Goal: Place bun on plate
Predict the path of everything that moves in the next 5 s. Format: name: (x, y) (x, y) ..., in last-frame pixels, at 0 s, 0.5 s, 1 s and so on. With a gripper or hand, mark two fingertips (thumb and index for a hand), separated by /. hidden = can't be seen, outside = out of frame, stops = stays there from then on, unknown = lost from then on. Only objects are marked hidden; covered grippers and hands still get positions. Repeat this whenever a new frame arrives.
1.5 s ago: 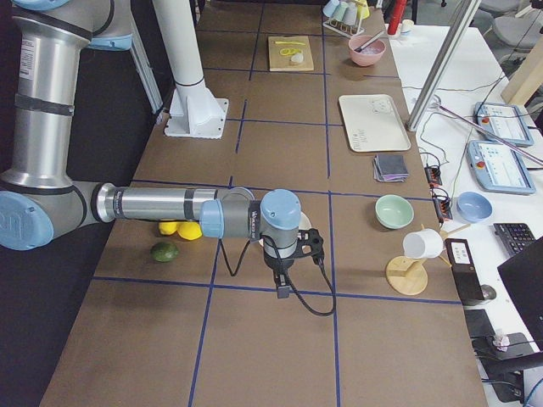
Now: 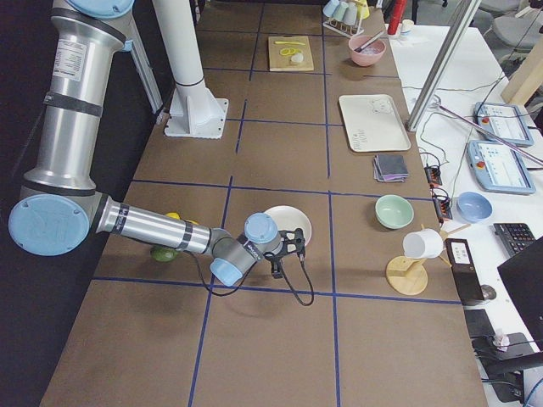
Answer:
cream round plate: (286, 229) (282, 226) (279, 223) (285, 200) (301, 158) (300, 141) (298, 125) (297, 118) stops
robot's right gripper: (279, 248)/(280, 272) (276, 249)/(278, 266) (278, 252)/(278, 254) (283, 229)/(284, 230) (306, 178)/(306, 179) (312, 144)/(312, 145) (300, 134)/(299, 135) (292, 129)/(291, 135) (300, 121)/(298, 138) (309, 157)/(314, 176) (290, 210)/(299, 233)

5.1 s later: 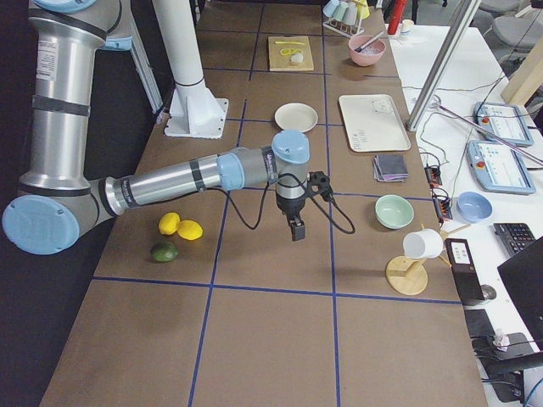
small white bun: (297, 58) (297, 58) (297, 58) (297, 58) (297, 58) (297, 58) (297, 58) (297, 58) (300, 58) (298, 74) (295, 93)
human hand: outside outside (506, 223)/(495, 219) (512, 226)/(499, 220) (519, 229)/(504, 221) outside outside outside outside outside outside
robot's left gripper: outside outside (306, 17)/(299, 22) (302, 40)/(297, 47) (298, 53)/(293, 61) (297, 58)/(292, 66) (296, 62)/(293, 66) (295, 63)/(294, 65) (297, 62)/(296, 63) (297, 75)/(296, 76) (288, 107)/(288, 108)
robot's right gripper: (286, 216)/(295, 240) (254, 272)/(256, 303) (246, 283)/(245, 315) (246, 283)/(245, 315) (246, 283)/(245, 316) (246, 283)/(245, 316) (246, 284)/(245, 316) (245, 284)/(244, 316) (243, 285)/(242, 318) stops

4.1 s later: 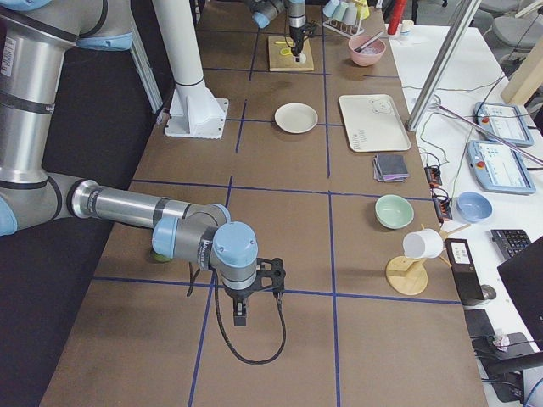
small white bun: (300, 58) (297, 77) (294, 95) (291, 114) (291, 118) stops
robot's left gripper: (298, 63)/(297, 64) (295, 80)/(294, 81) (288, 110)/(288, 111) (289, 119)/(289, 121) (289, 118)/(289, 124) (290, 114)/(288, 125) (290, 113)/(289, 125) (290, 111)/(289, 123) (298, 95)/(295, 106) (308, 52)/(302, 62) (306, 17)/(303, 24)

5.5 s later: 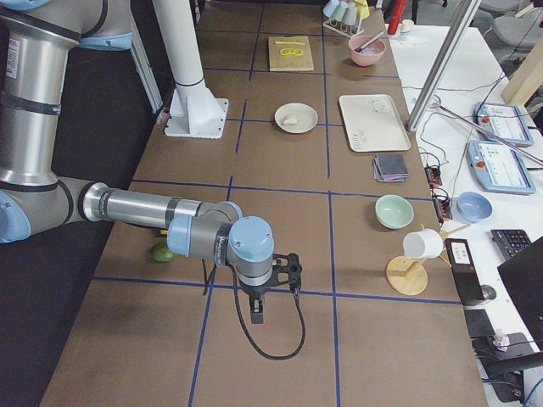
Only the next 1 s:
robot's right gripper: (258, 283)/(259, 315) (271, 273)/(274, 305) (272, 272)/(275, 303)

